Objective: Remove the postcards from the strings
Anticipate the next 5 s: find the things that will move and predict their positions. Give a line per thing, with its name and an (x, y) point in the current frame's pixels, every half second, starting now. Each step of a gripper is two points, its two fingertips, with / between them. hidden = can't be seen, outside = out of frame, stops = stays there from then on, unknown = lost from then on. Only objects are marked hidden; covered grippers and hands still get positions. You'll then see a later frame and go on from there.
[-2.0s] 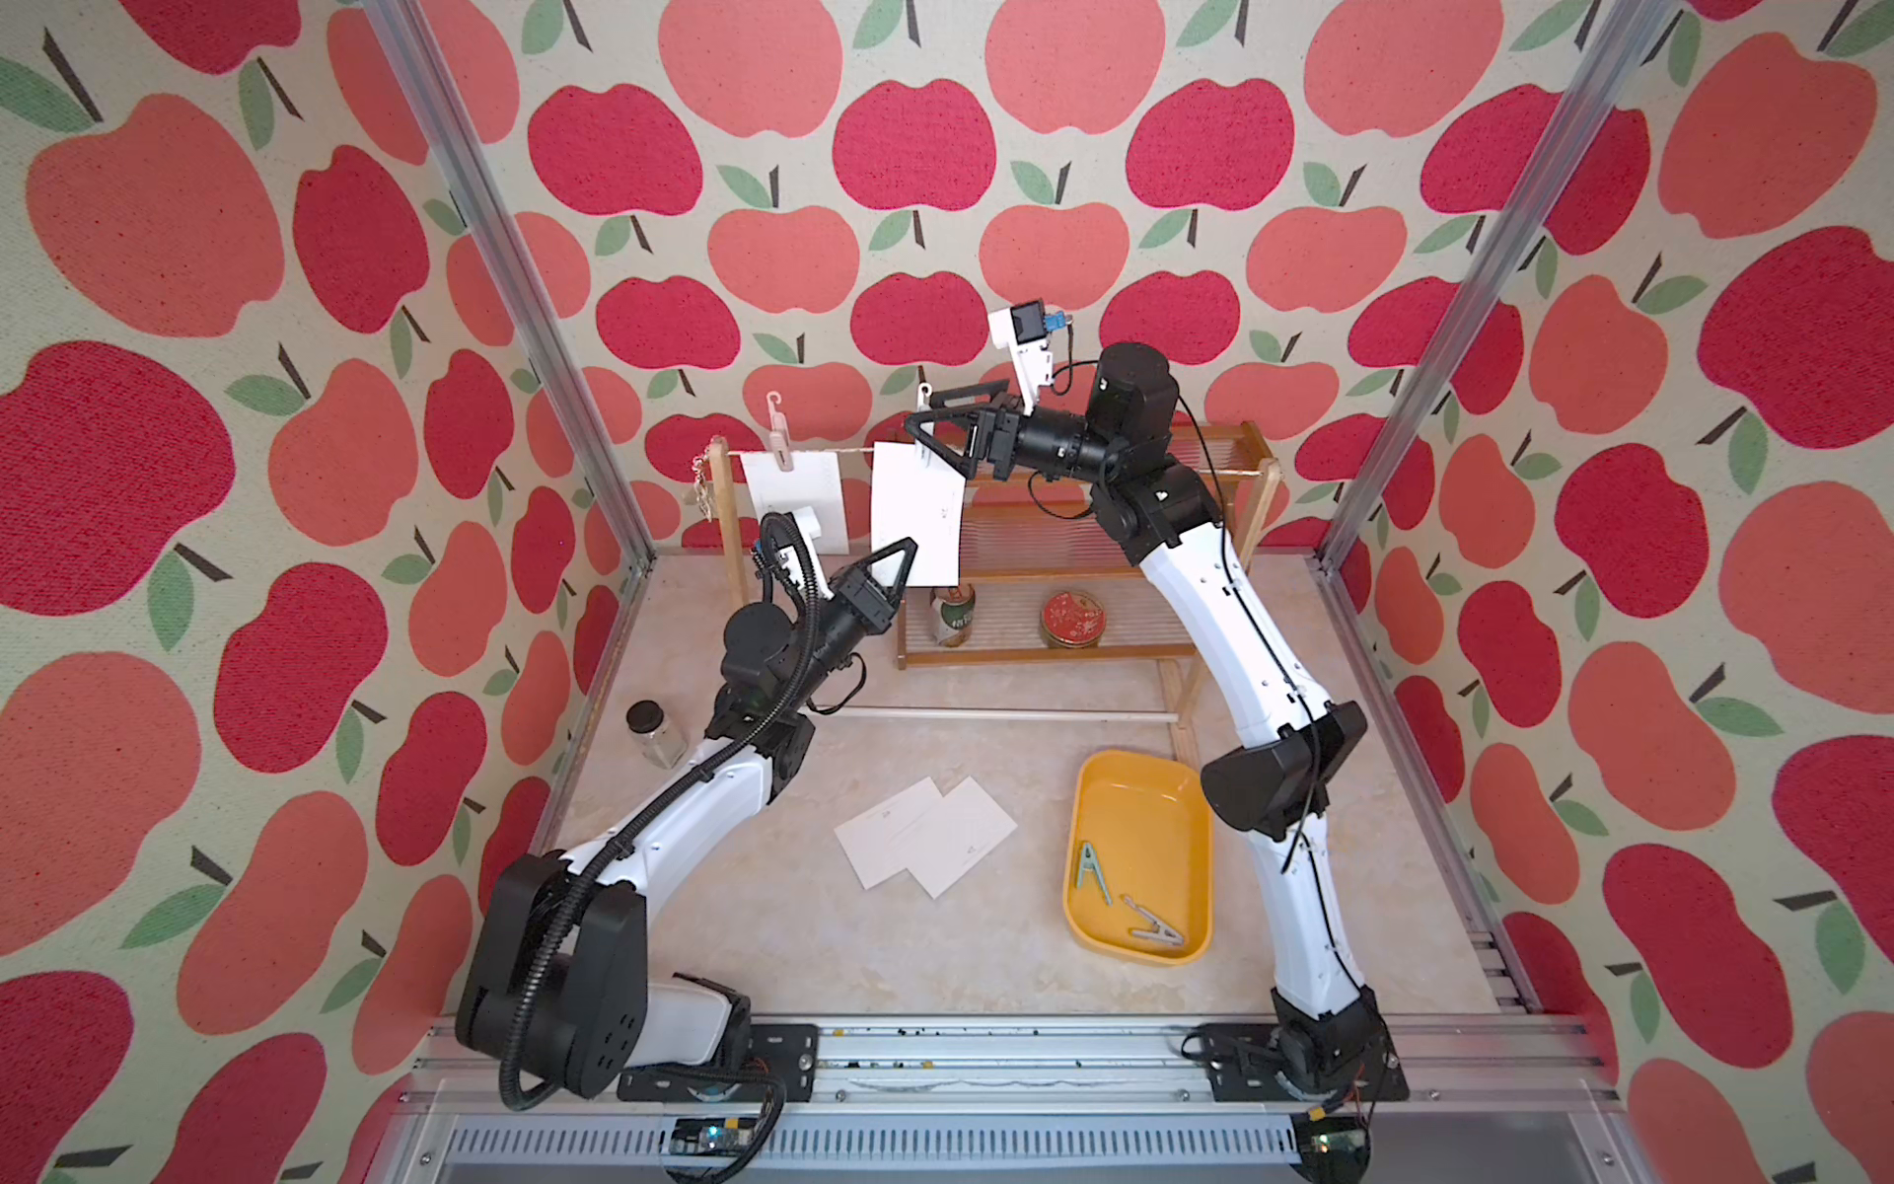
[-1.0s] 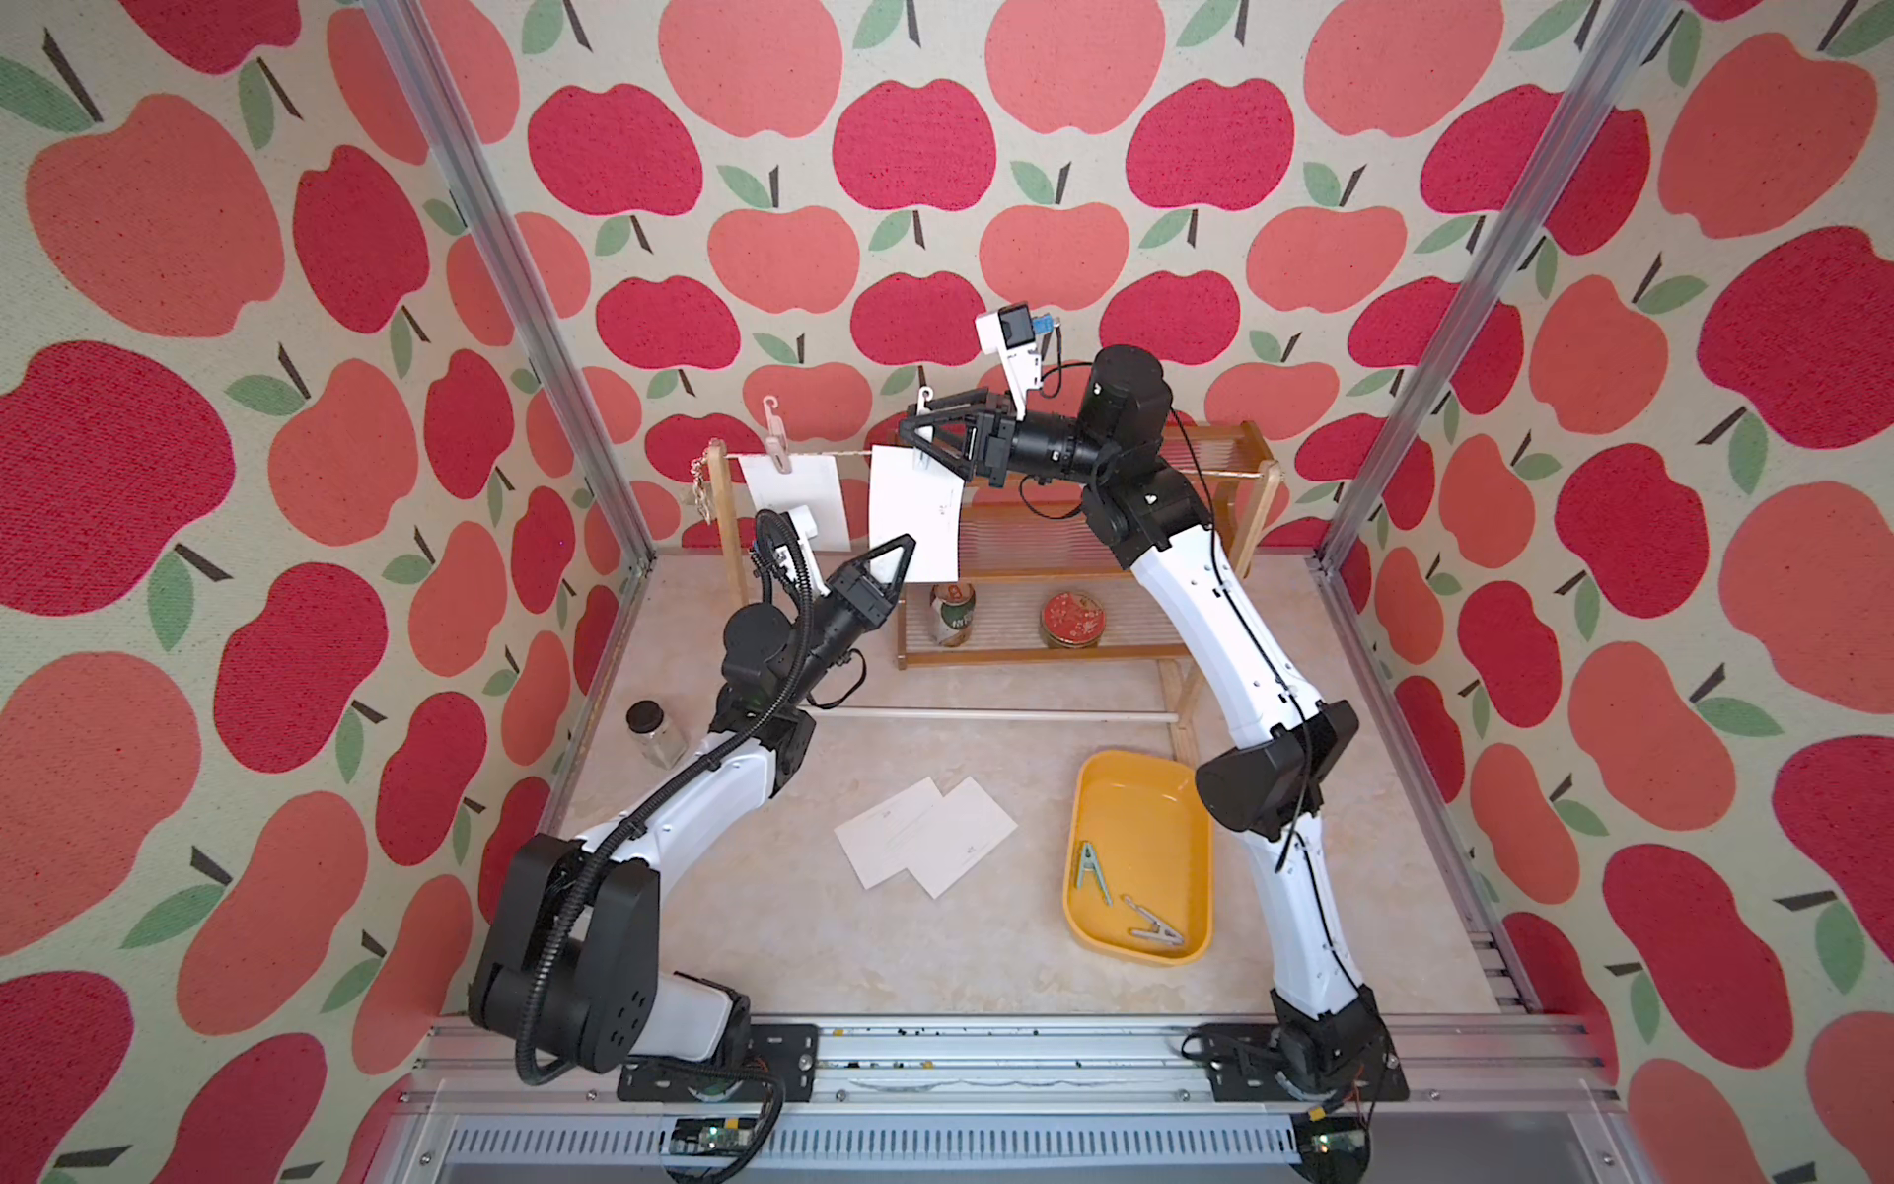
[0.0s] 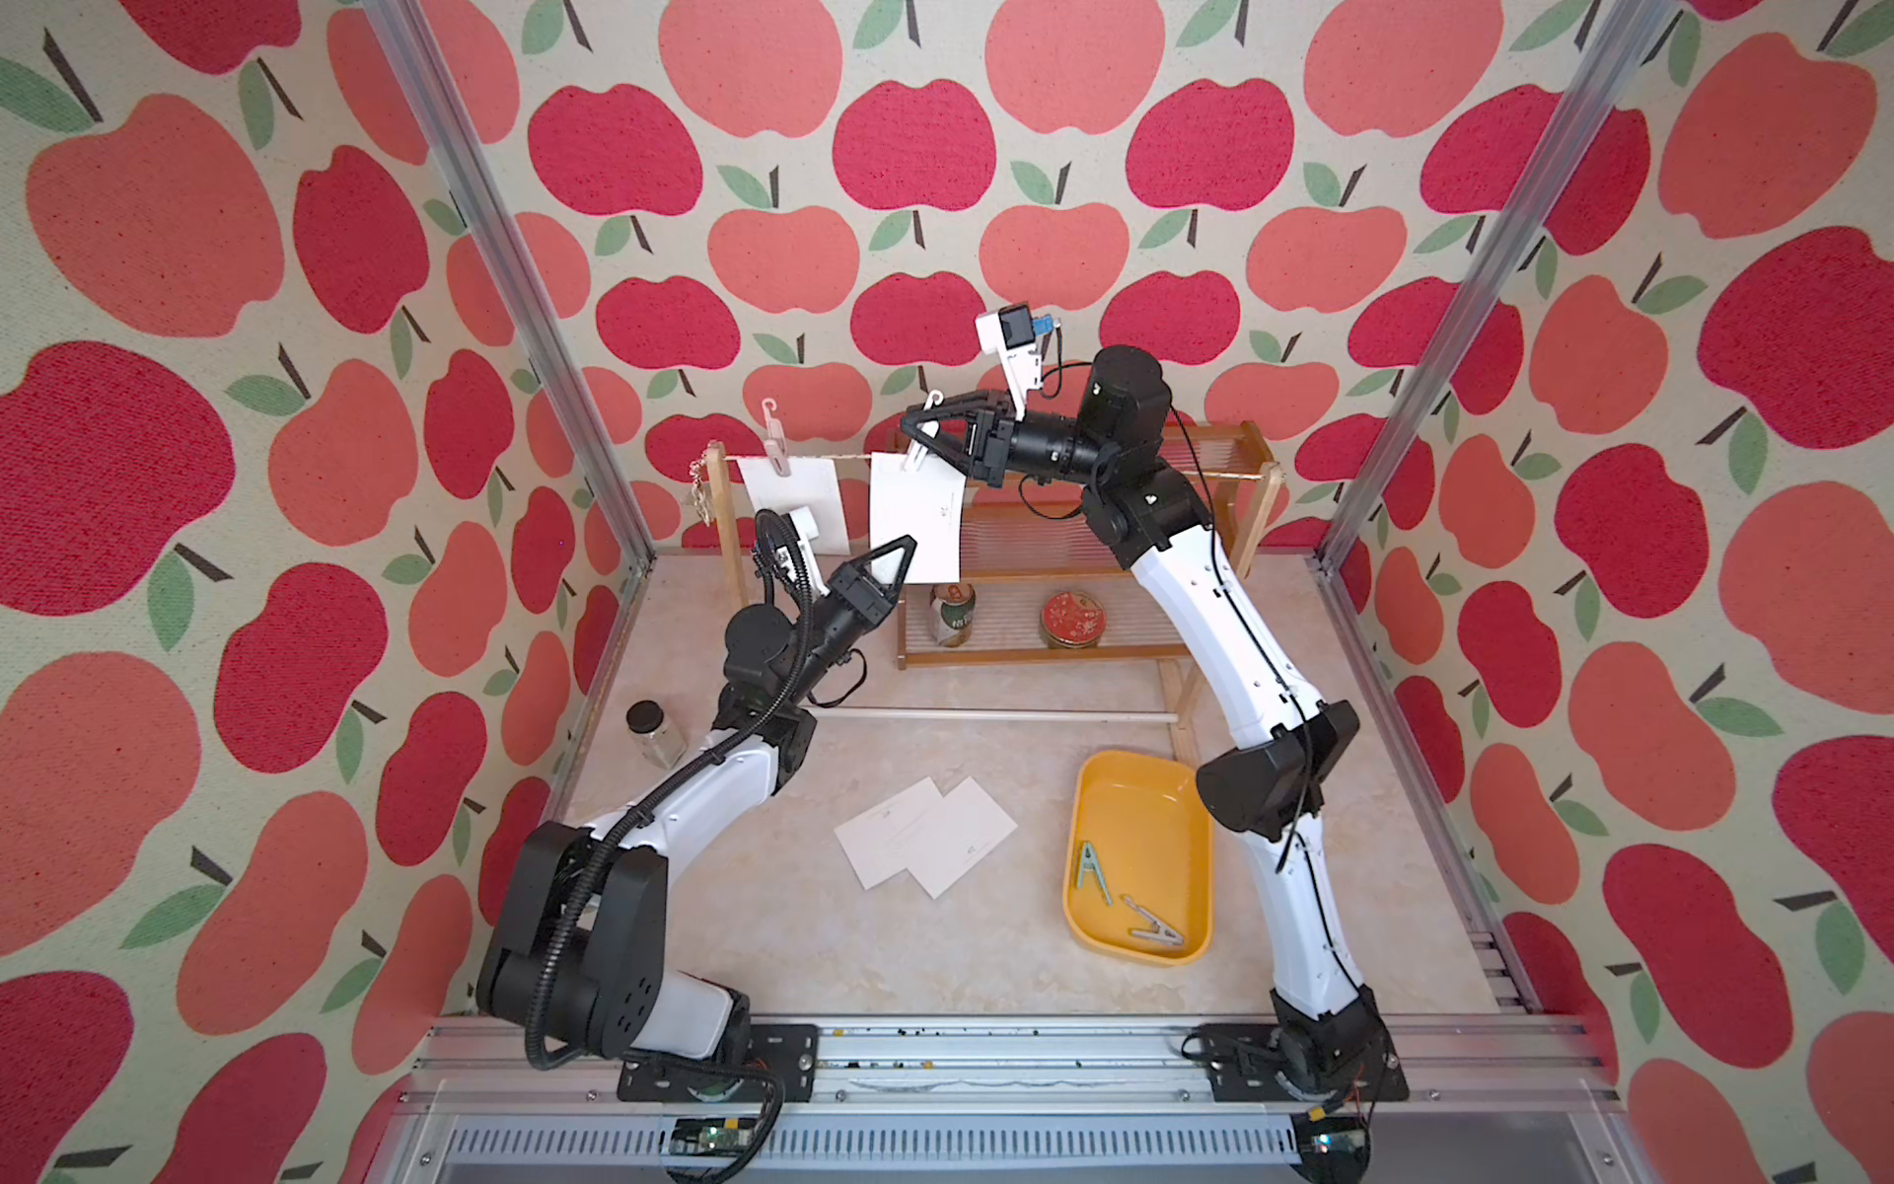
white postcard: (914, 518) (924, 543) (937, 585) (950, 648) (964, 723) (953, 784) (941, 808) stops
white clothespin: (926, 429) (931, 428) (953, 420) (993, 448) (1033, 519) (1077, 580) (1097, 637) (1114, 692) (1125, 771) (1122, 838) (1099, 840)
robot's left gripper: (911, 543)/(911, 542) (915, 568)/(916, 568) (923, 607)/(923, 607) (933, 655)/(934, 654) (946, 730)/(947, 730) (948, 794)/(950, 793) (883, 812)/(913, 793) (848, 773)/(892, 752) (876, 738)/(925, 727) (890, 721)/(937, 714) (893, 714)/(940, 707)
robot's right gripper: (901, 423)/(906, 415) (910, 411)/(915, 403) (927, 409)/(932, 403) (963, 413)/(968, 406) (1009, 504)/(1015, 496) (1057, 571)/(1065, 560) (1075, 622)/(1083, 612) (1093, 678)/(1102, 670) (1104, 760)/(1117, 756) (1107, 823)/(1122, 822) (1096, 809)/(1141, 806)

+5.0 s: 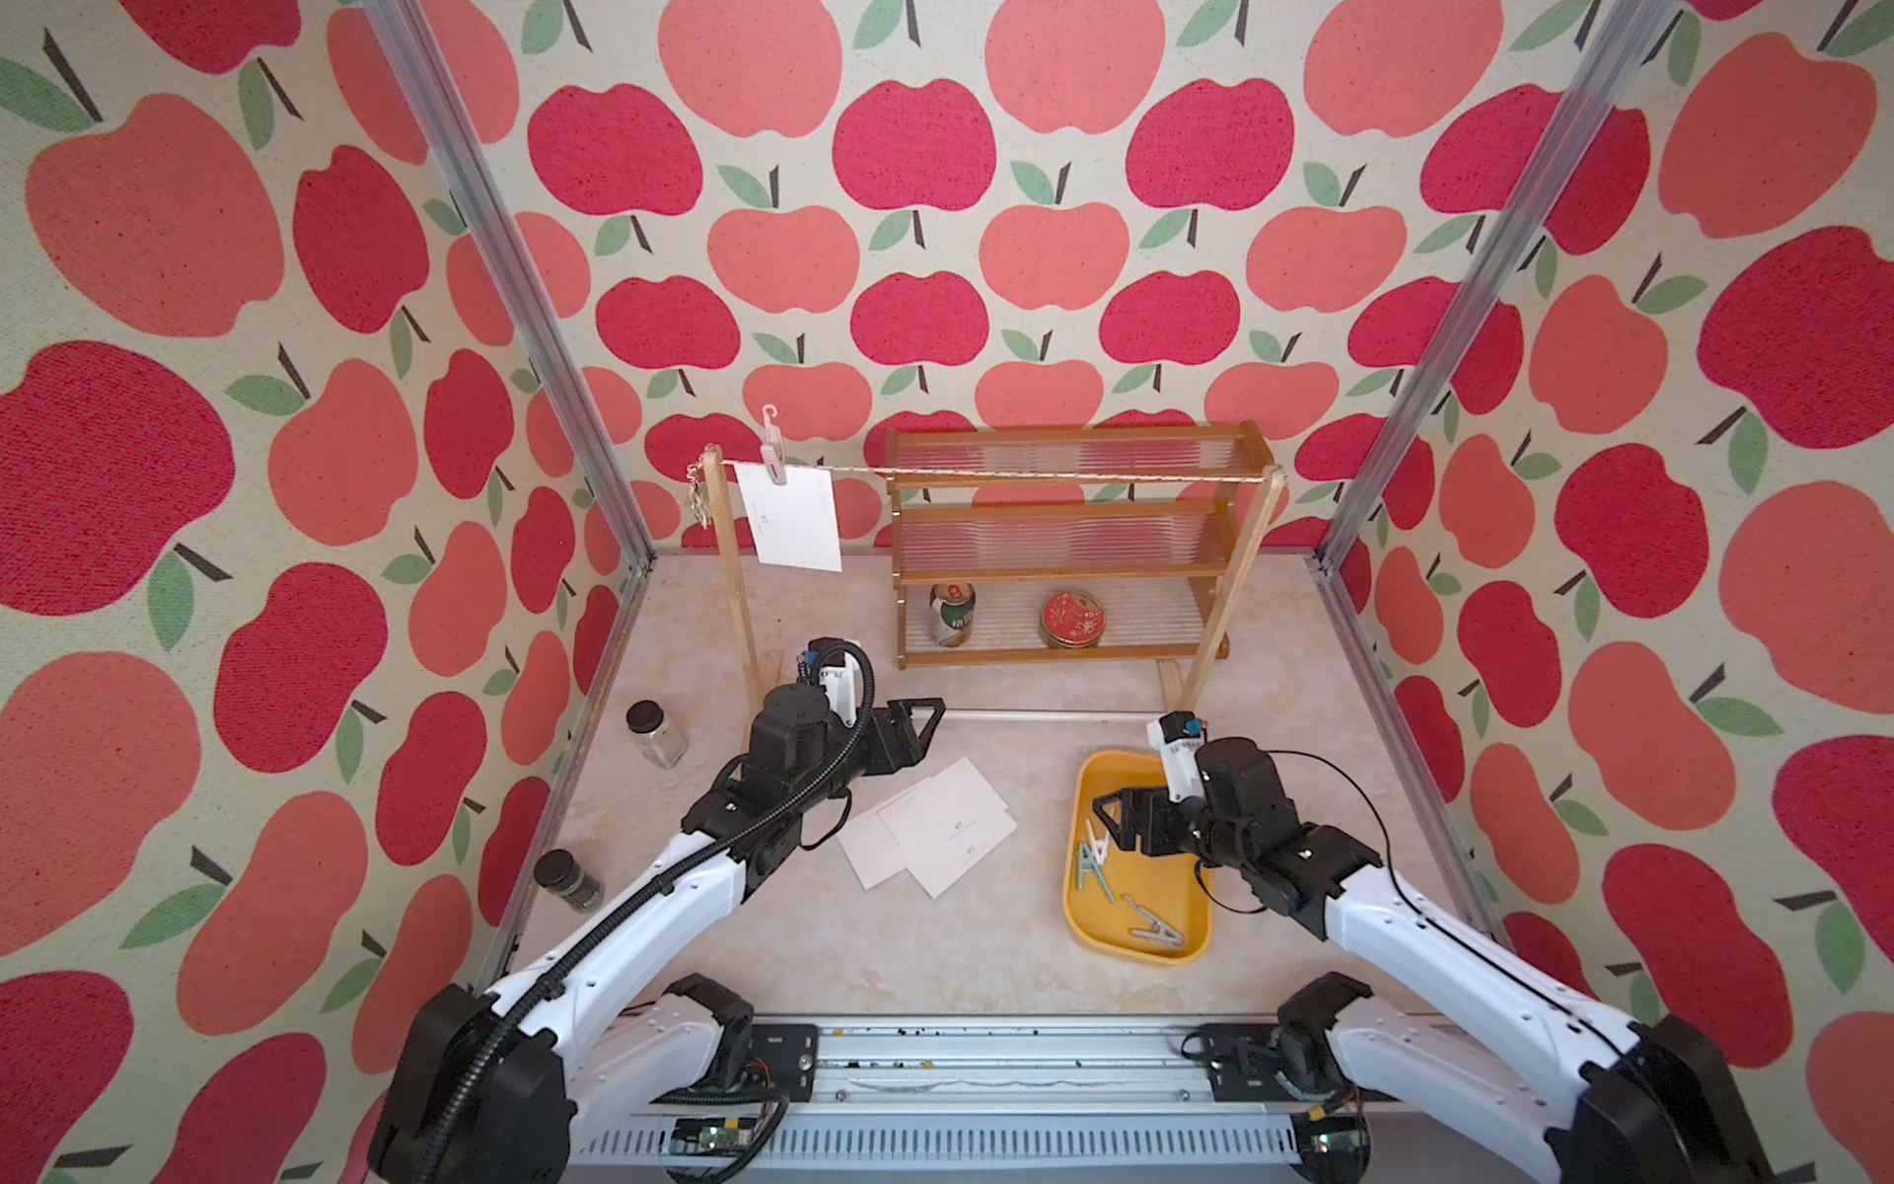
white postcard: (790, 515) (790, 515) (790, 515) (790, 515) (811, 513) (852, 516) (897, 523) stops
pink clothespin: (772, 447) (772, 447) (772, 447) (772, 447) (795, 445) (840, 447) (887, 452) stops
wooden stand with string: (991, 616) (991, 616) (991, 616) (991, 616) (1011, 614) (1053, 618) (1100, 626) stops
robot's left gripper: (892, 713)/(940, 706) (834, 700)/(893, 682) (719, 679)/(791, 653) (704, 643)/(777, 631) (725, 609)/(794, 611) (779, 603)/(844, 615) (812, 602)/(878, 617) (772, 635)/(843, 632) (893, 682)/(941, 672) (915, 612)/(957, 609) (908, 557)/(948, 558)
robot's right gripper: (1095, 805)/(1143, 801) (1048, 759)/(1107, 736) (1030, 758)/(1087, 729) (1030, 755)/(1087, 725) (1032, 754)/(1089, 723) (1031, 754)/(1088, 724) (1029, 754)/(1086, 724) (1027, 733)/(1084, 697) (1018, 703)/(1069, 657) stops

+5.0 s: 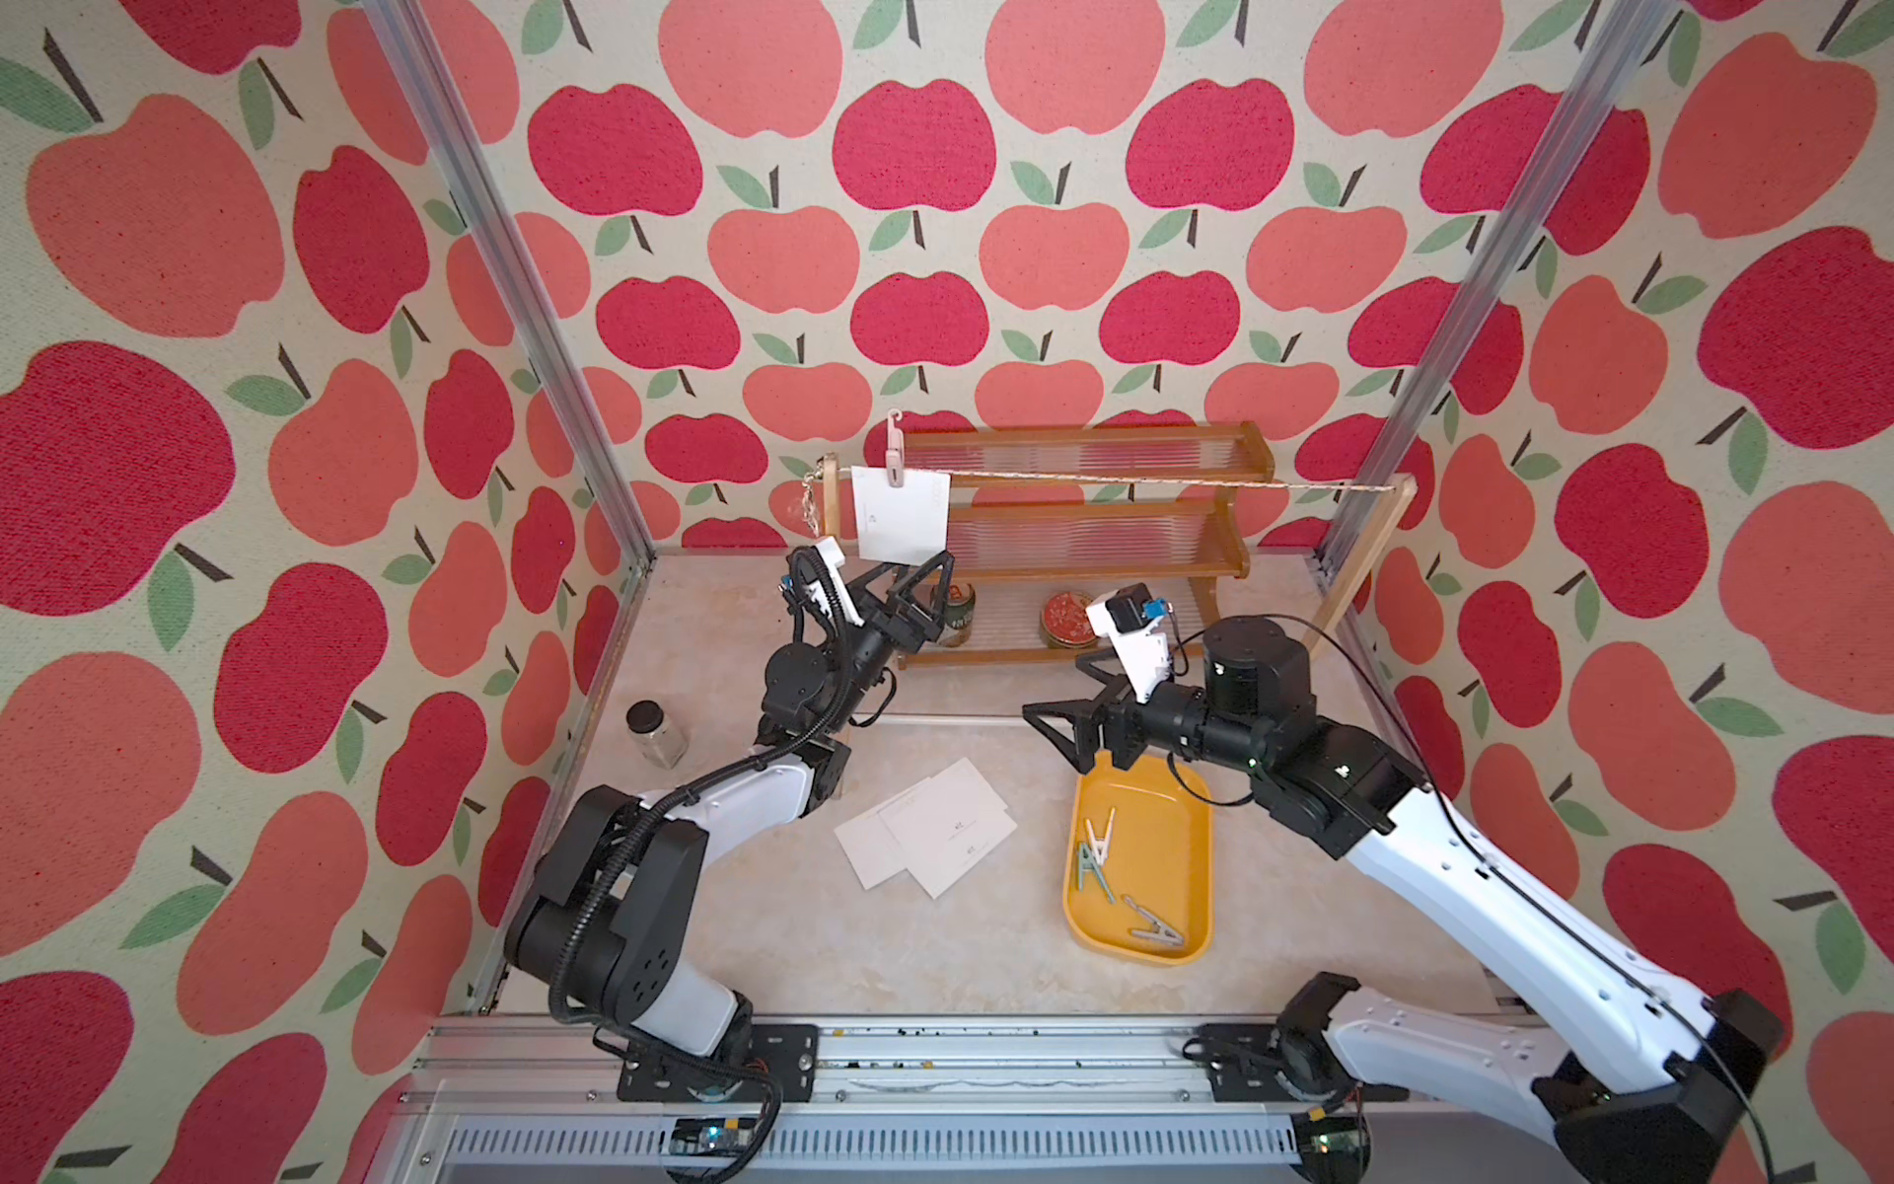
white postcard: (903, 518) (903, 518) (903, 518) (899, 523) (897, 525) (897, 524) (897, 524) (899, 527) (901, 530) (911, 541) (971, 603)
pink clothespin: (894, 450) (896, 441) (899, 431) (900, 433) (900, 437) (900, 436) (900, 438) (902, 437) (904, 436) (911, 433) (951, 415)
robot's left gripper: (908, 556)/(948, 557) (914, 556)/(938, 556) (912, 577)/(919, 577) (911, 585)/(912, 585) (905, 586)/(906, 586) (907, 583)/(908, 583) (905, 584)/(906, 583) (906, 583)/(907, 583) (907, 584)/(908, 583) (907, 595)/(908, 595) (930, 630)/(931, 630)
robot's right gripper: (1026, 710)/(1076, 664) (1018, 706)/(1069, 660) (1010, 705)/(1061, 661) (978, 608)/(1027, 557) (930, 466)/(976, 421) (890, 432)/(918, 407) (886, 425)/(894, 412) (884, 432)/(891, 420) (885, 428)/(890, 421) (895, 412)/(900, 405) (933, 390)/(940, 382)

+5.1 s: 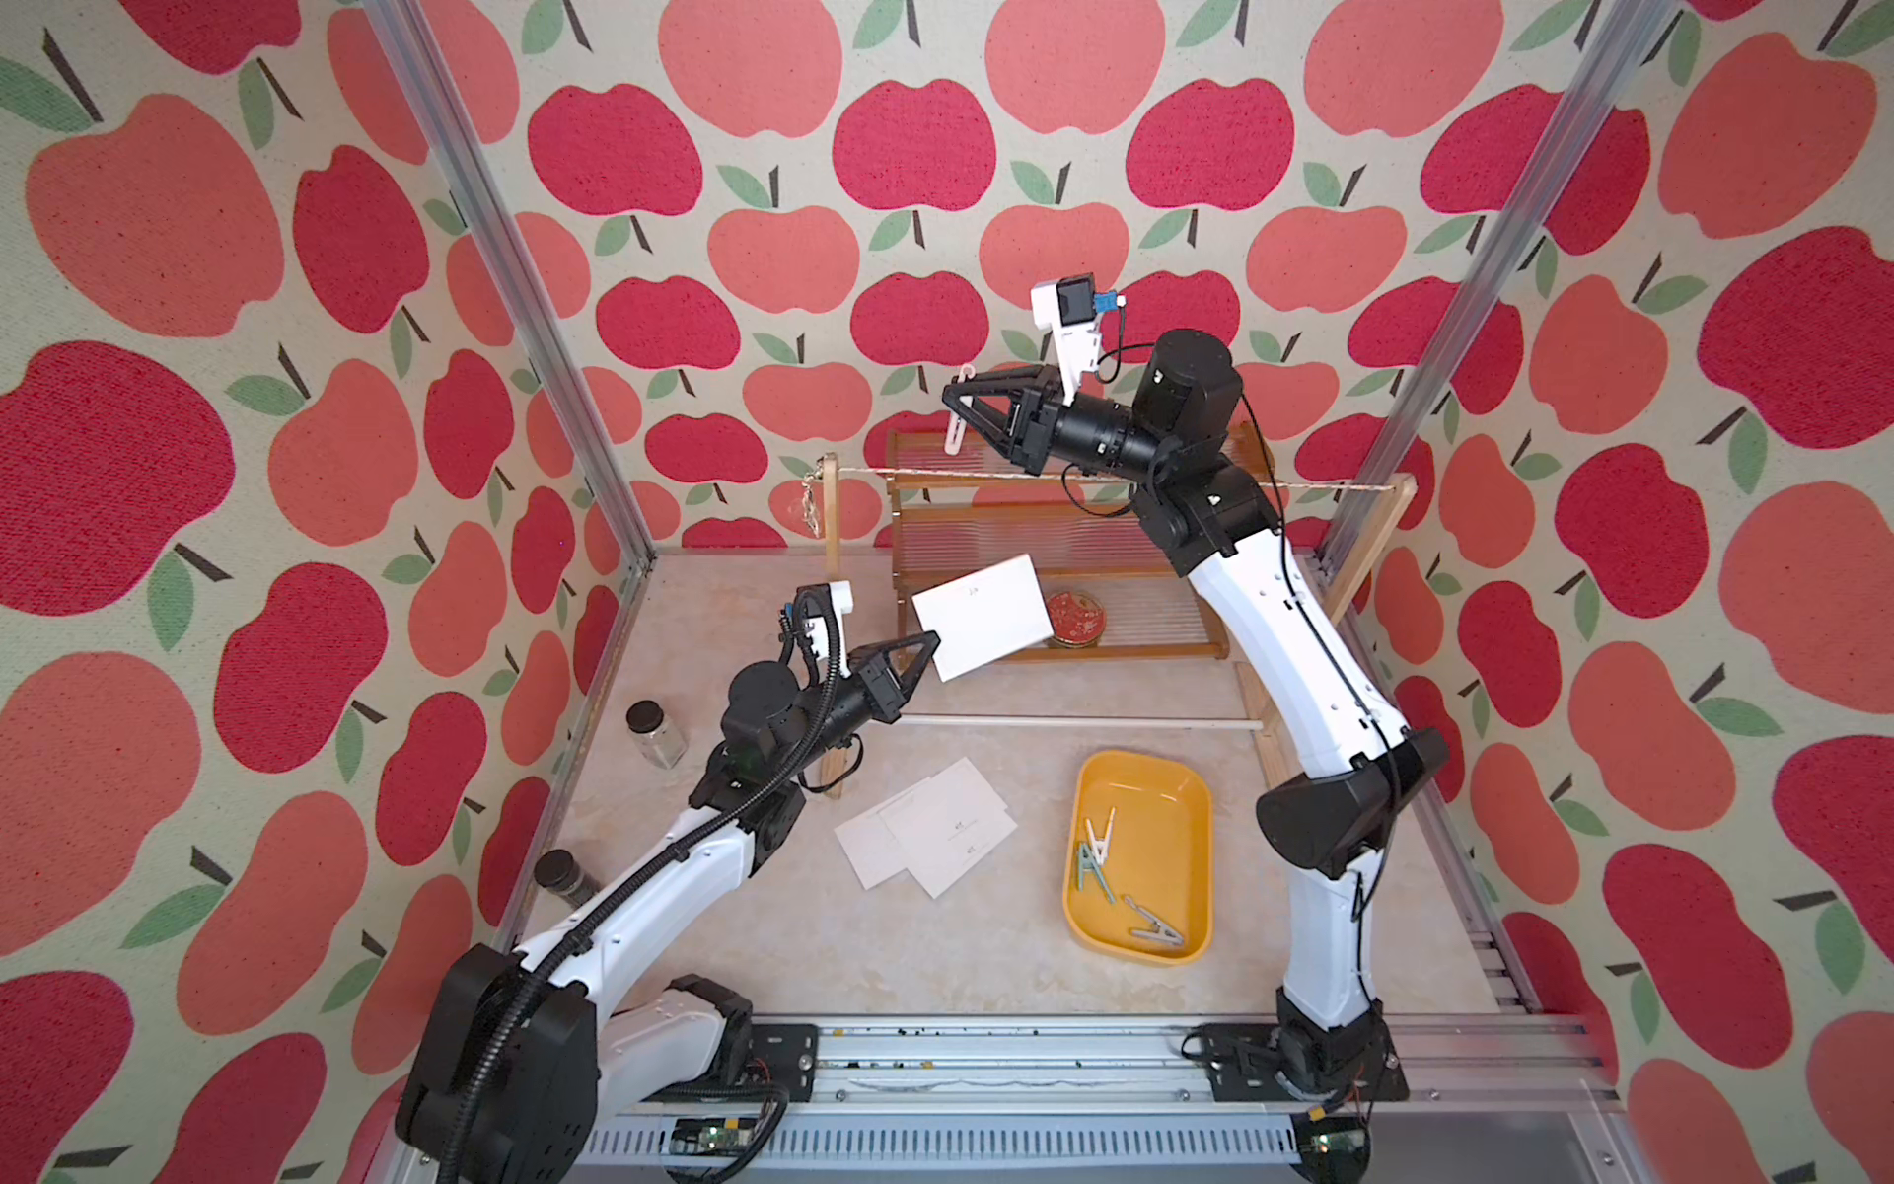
white postcard: (983, 616) (1030, 823) (985, 838) stops
pink clothespin: (959, 411) (1013, 469) (1061, 571) (1095, 668) (1115, 762) (1125, 844) (1134, 875) stops
robot's left gripper: (934, 638)/(935, 638) (929, 694)/(931, 694) (933, 741)/(950, 740) (958, 782)/(992, 790) (953, 786)/(988, 796) (951, 784)/(987, 795) (938, 783)/(980, 794) (848, 727)/(919, 731) (676, 740)/(752, 716) (665, 739)/(736, 715) (690, 723)/(761, 709)
robot's right gripper: (944, 393)/(952, 385) (1002, 437)/(1009, 427) (1050, 567)/(1058, 558) (1082, 645)/(1092, 636) (1097, 748)/(1110, 743) (1090, 821)/(1114, 818) (1076, 797)/(1132, 784) (1110, 742)/(1181, 723) (1208, 702)/(1290, 701) stops

